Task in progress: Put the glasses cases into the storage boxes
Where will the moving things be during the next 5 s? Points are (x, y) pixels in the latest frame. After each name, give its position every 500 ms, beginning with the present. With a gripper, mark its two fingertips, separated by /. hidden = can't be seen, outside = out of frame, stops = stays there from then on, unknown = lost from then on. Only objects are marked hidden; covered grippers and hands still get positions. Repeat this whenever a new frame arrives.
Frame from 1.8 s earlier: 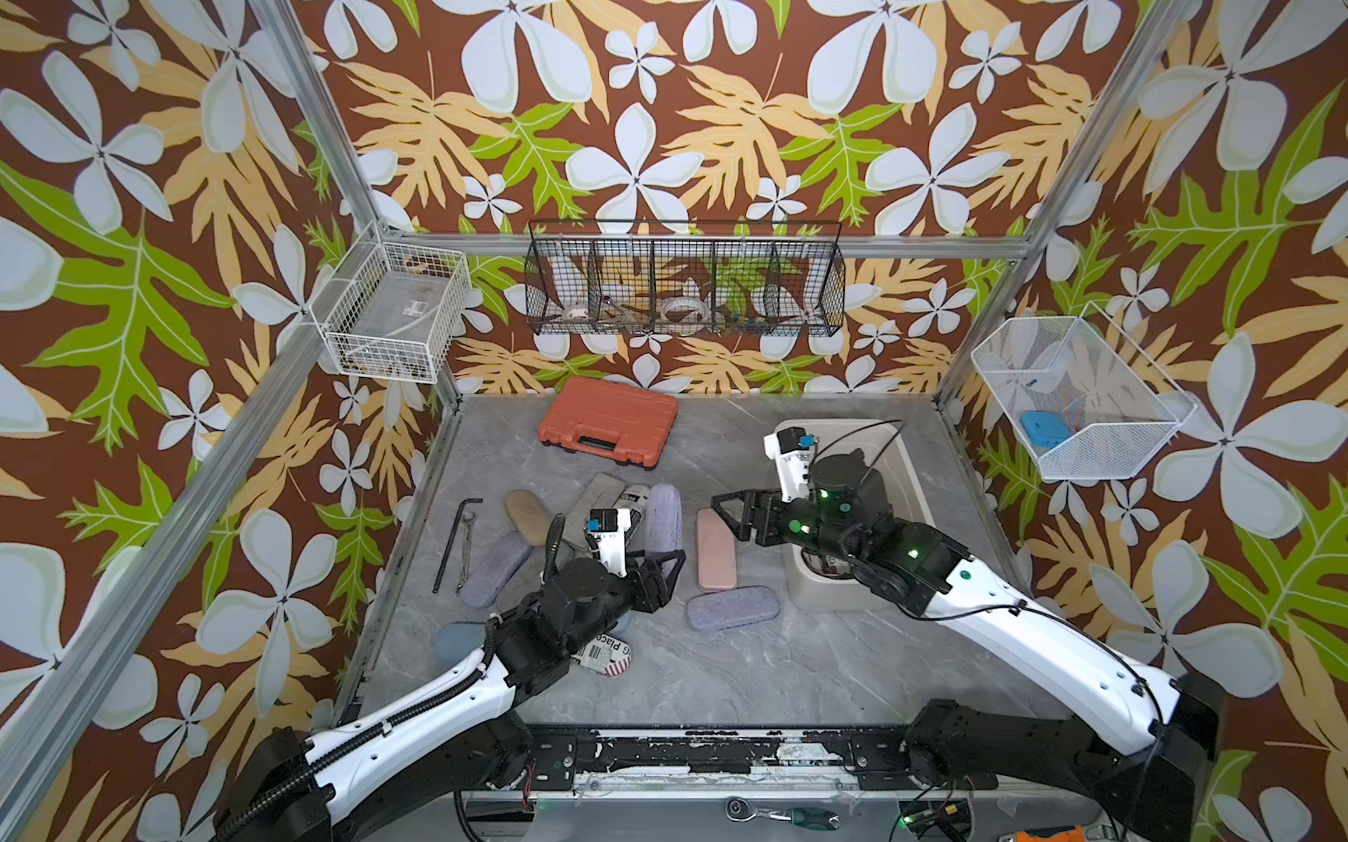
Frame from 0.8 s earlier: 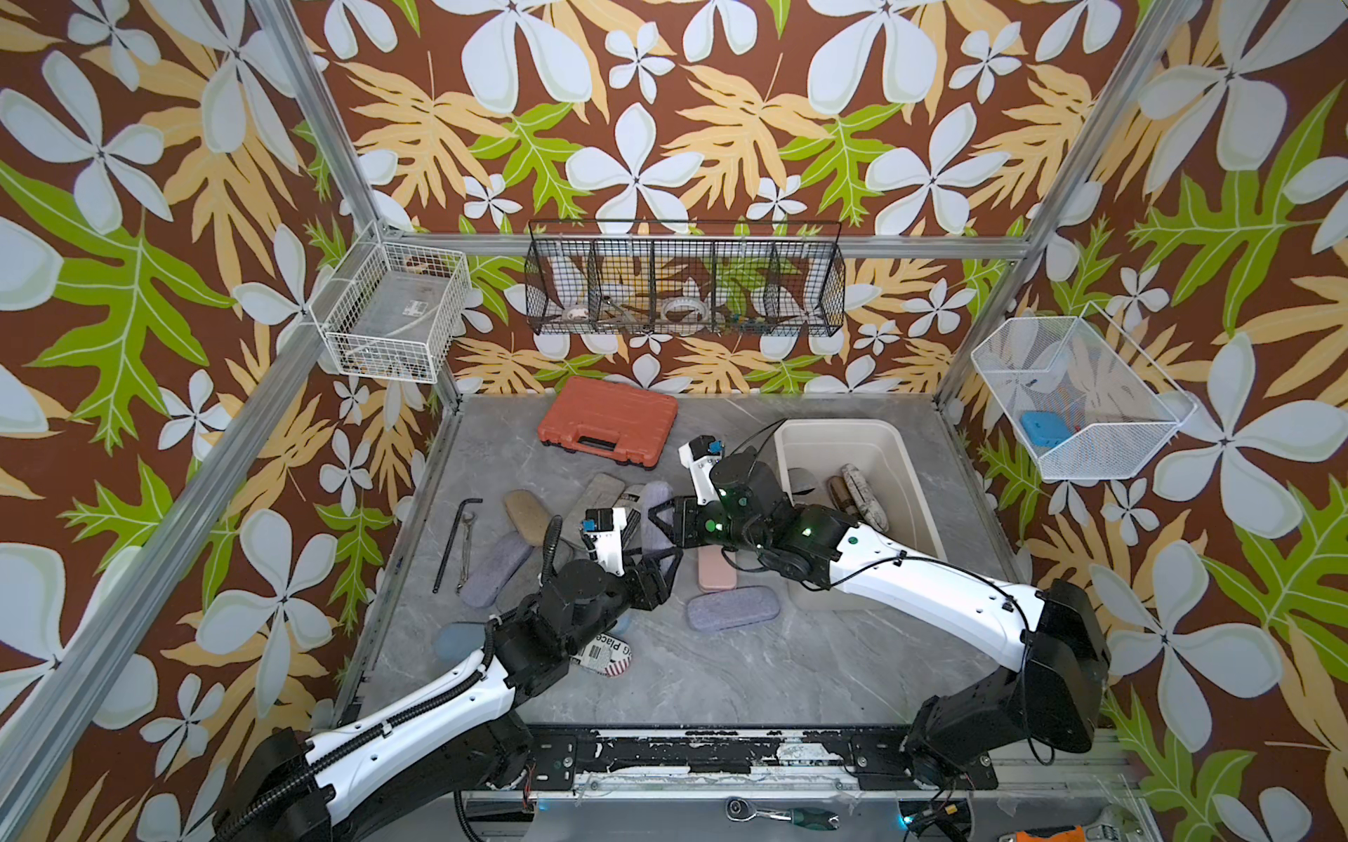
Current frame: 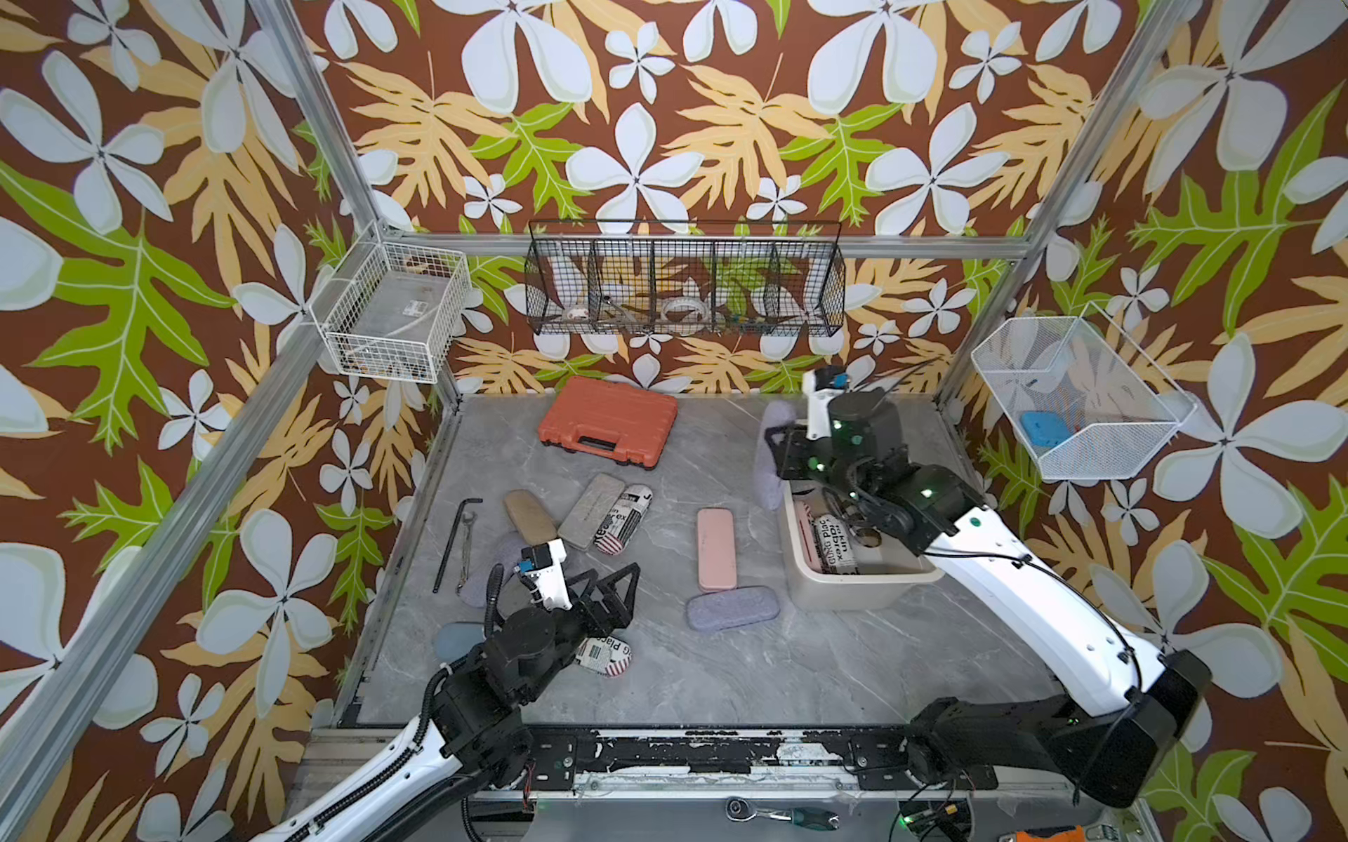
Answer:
lavender fabric glasses case: (773, 453) (818, 480) (836, 496) (827, 496) (826, 495) (826, 495) (826, 495) (826, 495) (826, 495) (826, 495) hidden
robot's left gripper: (597, 572)/(638, 567) (583, 588)/(623, 572) (587, 591)/(627, 574) (613, 592)/(656, 580) (666, 566)/(714, 567) (687, 540)/(741, 538) (690, 562)/(742, 565) (691, 567)/(736, 570) (686, 566)/(722, 569) (678, 556)/(717, 558) (699, 554)/(733, 557)
robot's right gripper: (765, 434)/(779, 435) (863, 468)/(877, 471) (823, 469)/(840, 472) (819, 468)/(843, 473) (836, 502)/(870, 510) (835, 510)/(876, 520) (826, 514)/(865, 523) (827, 511)/(863, 520) (831, 507)/(866, 516) (833, 501)/(864, 509) (747, 496)/(778, 498)

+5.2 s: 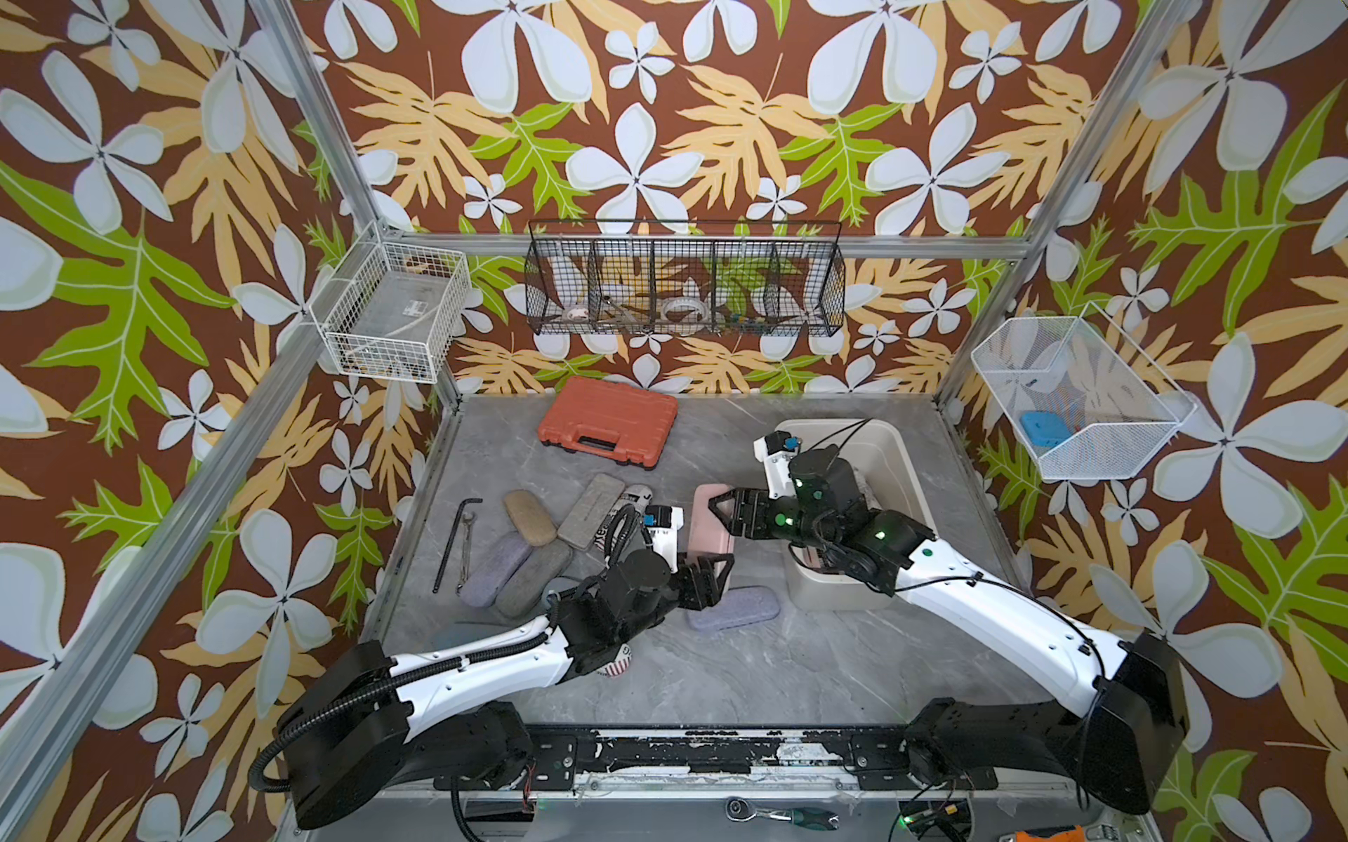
pink glasses case: (712, 524) (705, 526) (707, 520) (765, 472) (859, 469) (853, 481) stops
robot's left gripper: (698, 555)/(731, 557) (691, 558)/(724, 561) (688, 550)/(732, 553) (636, 571)/(672, 567) (612, 585)/(645, 575) (616, 584)/(654, 573) (619, 581)/(658, 571) (633, 567)/(678, 563) (715, 545)/(763, 564) (722, 576)/(768, 612) (701, 587)/(741, 626)
robot's right gripper: (712, 503)/(741, 504) (700, 509)/(718, 511) (706, 504)/(715, 504) (740, 442)/(751, 441) (859, 436)/(873, 436) (846, 463)/(859, 463) (825, 454)/(852, 455) (821, 485)/(852, 486) (832, 513)/(873, 518) stops

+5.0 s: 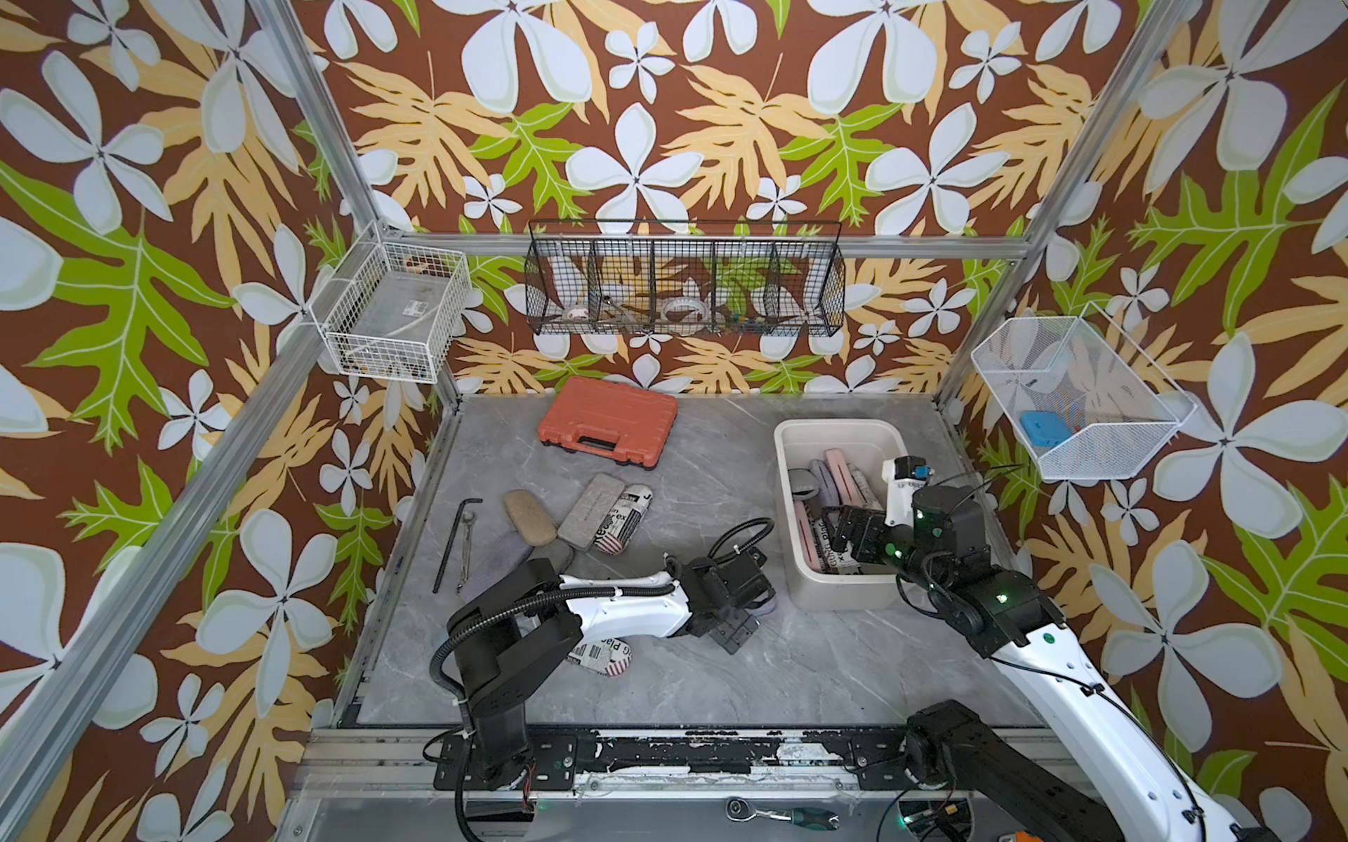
lavender fabric glasses case: (731, 608) hidden hidden hidden hidden hidden hidden hidden (710, 535) (712, 509) (712, 511)
robot's left gripper: (701, 587)/(741, 626) (683, 592)/(720, 613) (679, 596)/(722, 606) (686, 595)/(735, 607) (687, 601)/(736, 616) (681, 591)/(730, 611) (670, 600)/(716, 617) (685, 602)/(717, 615) (686, 562)/(721, 568) (698, 538)/(729, 544) (697, 543)/(729, 549)
robot's right gripper: (823, 511)/(869, 518) (818, 511)/(862, 516) (809, 492)/(851, 497) (805, 489)/(847, 495) (805, 474)/(848, 479) (811, 476)/(855, 479) (811, 489)/(856, 490) (812, 491)/(853, 493) (785, 494)/(818, 498) (716, 499)/(743, 500) (701, 503)/(715, 503)

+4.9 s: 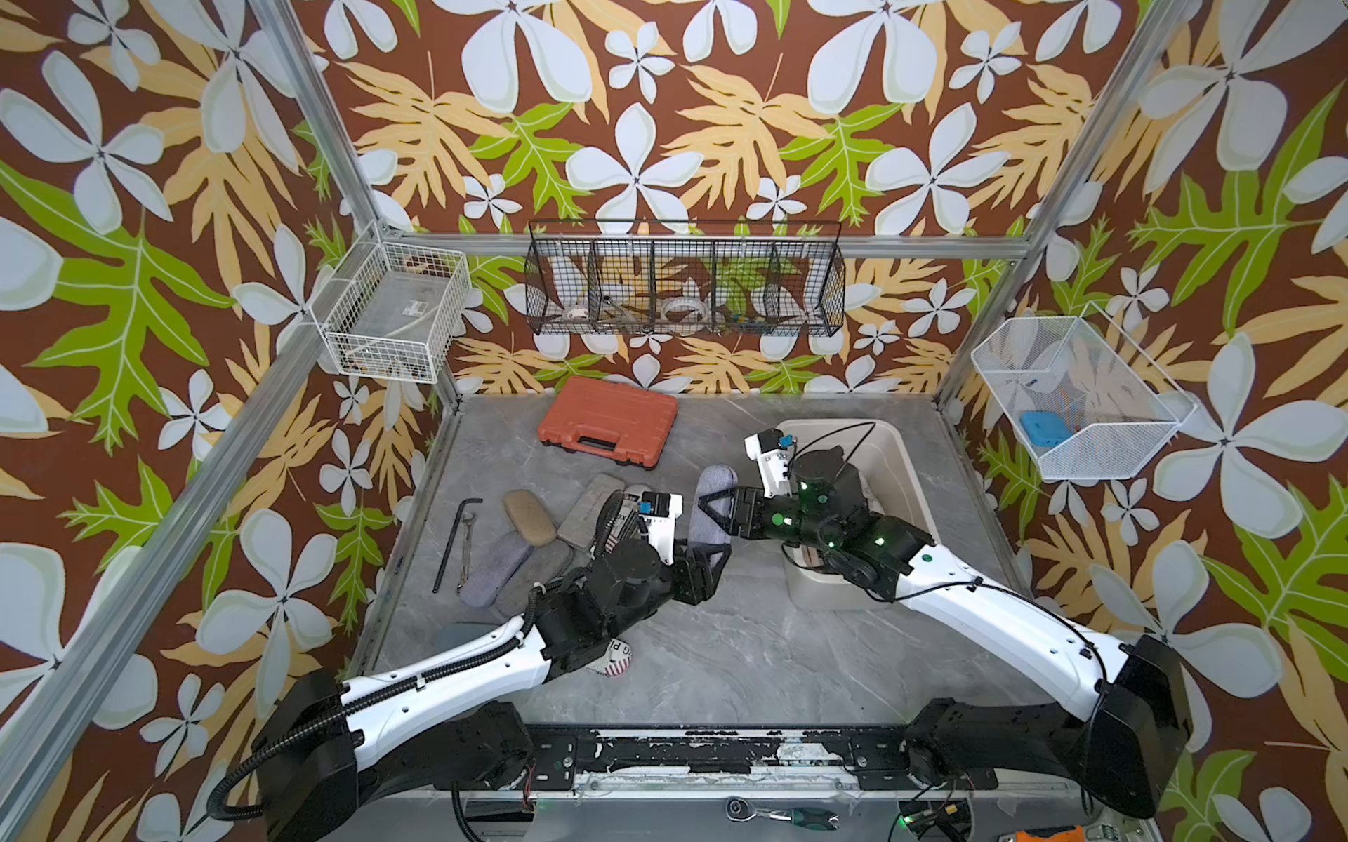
lavender fabric glasses case: (712, 514) (710, 501) (725, 477) (810, 461) (848, 466) (873, 484) (878, 488) hidden hidden hidden hidden
robot's left gripper: (697, 542)/(728, 548) (685, 543)/(734, 554) (602, 574)/(649, 569) (583, 586)/(627, 575) (587, 589)/(633, 578) (593, 581)/(641, 571) (586, 563)/(636, 550) (567, 565)/(615, 543) (594, 524)/(642, 511) (608, 515)/(648, 514) (627, 541)/(661, 546)
robot's right gripper: (700, 502)/(717, 503) (699, 487)/(711, 487) (711, 459)/(725, 457) (797, 440)/(814, 439) (853, 459)/(871, 456) (862, 461)/(880, 455) (838, 451)/(875, 443) (806, 482)/(851, 476) (816, 513)/(862, 508) stops

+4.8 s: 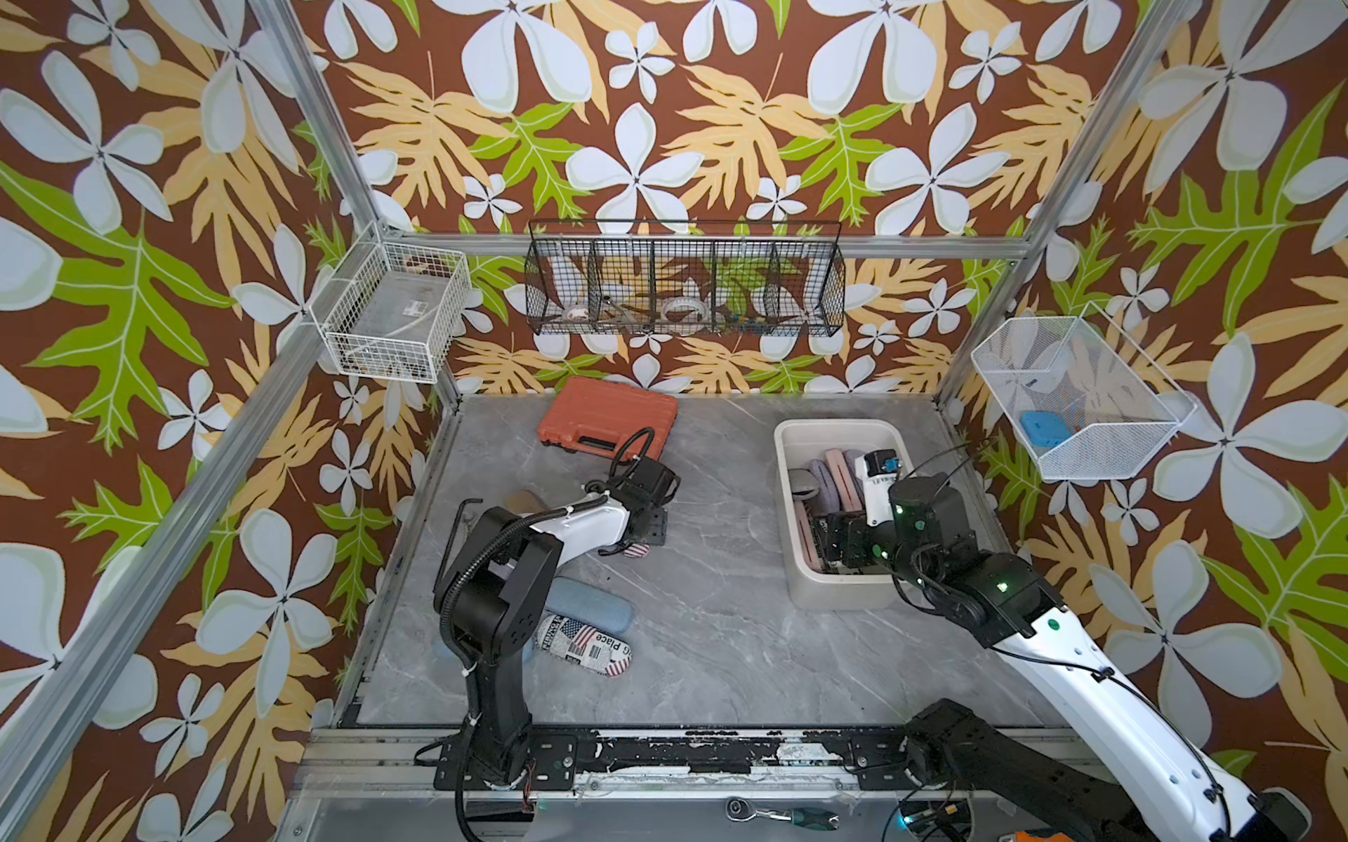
newspaper and flag print glasses case: (634, 522) hidden hidden hidden (706, 518) (729, 507) (760, 491) (791, 475) (821, 459) hidden hidden
robot's left gripper: (620, 525)/(655, 529) (624, 547)/(658, 552) (625, 544)/(660, 550) (622, 550)/(654, 553) (687, 537)/(720, 544) (714, 527)/(746, 536) (711, 532)/(743, 541) (698, 533)/(747, 550) (642, 546)/(691, 558) (595, 560)/(644, 558) (595, 562)/(645, 559)
robot's right gripper: (815, 519)/(860, 513) (813, 514)/(856, 509) (811, 514)/(854, 509) (810, 511)/(852, 507) (772, 504)/(804, 508) (728, 502)/(754, 504) (719, 500)/(733, 502) (730, 486)/(741, 487) (811, 443)/(827, 444) (883, 498)/(903, 496) (878, 524)/(899, 520)

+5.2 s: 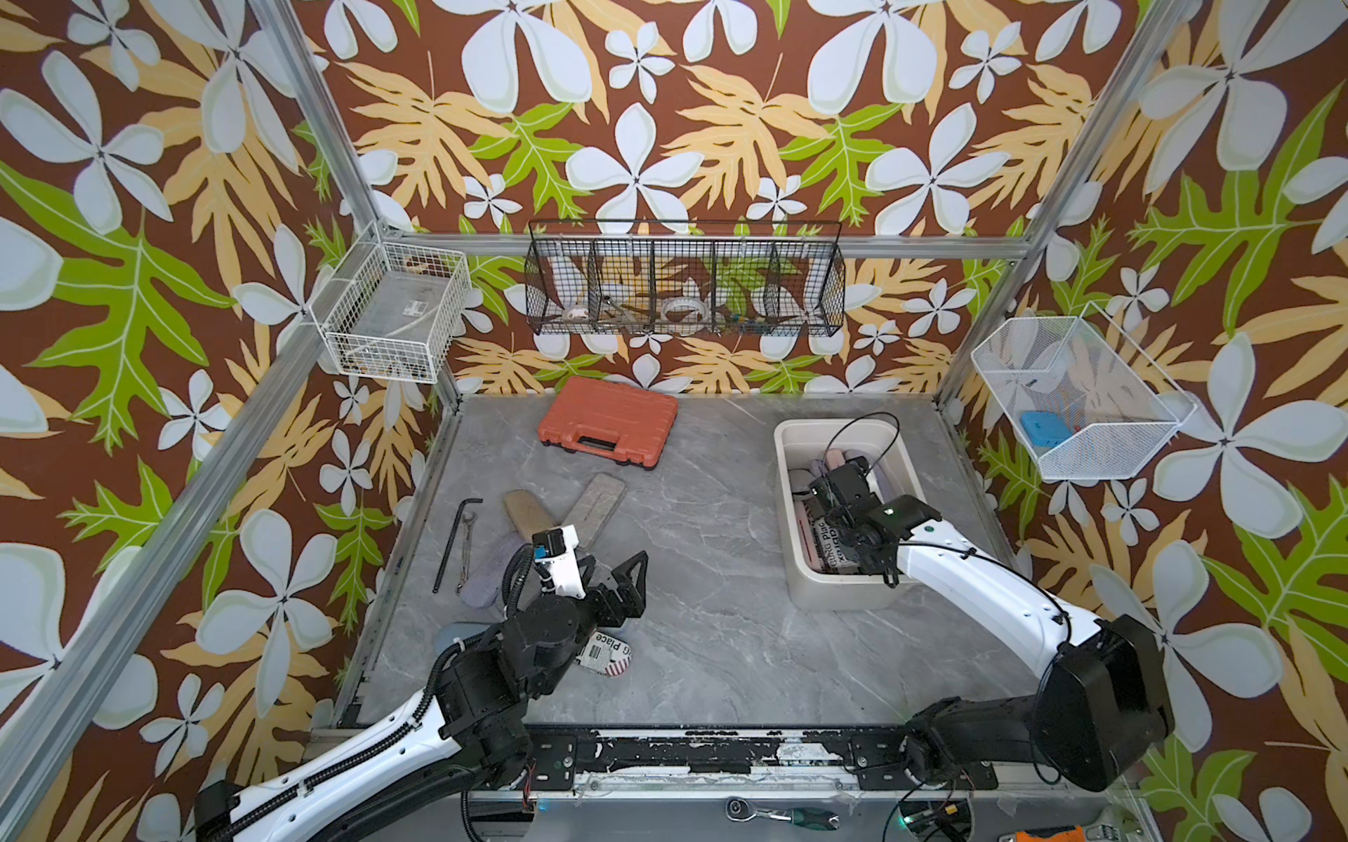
gray rectangular glasses case: (592, 509) (592, 509) (592, 509) (592, 509) (592, 509) hidden hidden (626, 533) (652, 526) (693, 523) (709, 521)
robot's left gripper: (595, 559)/(646, 556) (596, 555)/(649, 551) (546, 580)/(597, 554) (536, 582)/(587, 554) (559, 508)/(608, 501) (580, 517)/(625, 519) (593, 525)/(627, 525) (615, 535)/(649, 535) (647, 535)/(681, 536) (689, 546)/(721, 550) (700, 541)/(731, 547)
robot's right gripper: (872, 530)/(900, 524) (859, 507)/(897, 504) (820, 488)/(859, 486) (793, 506)/(830, 502) (800, 520)/(843, 515) (800, 520)/(845, 516) (796, 520)/(835, 516) (796, 519)/(833, 516) (782, 510)/(814, 513) (731, 505)/(754, 509) (709, 505)/(721, 507)

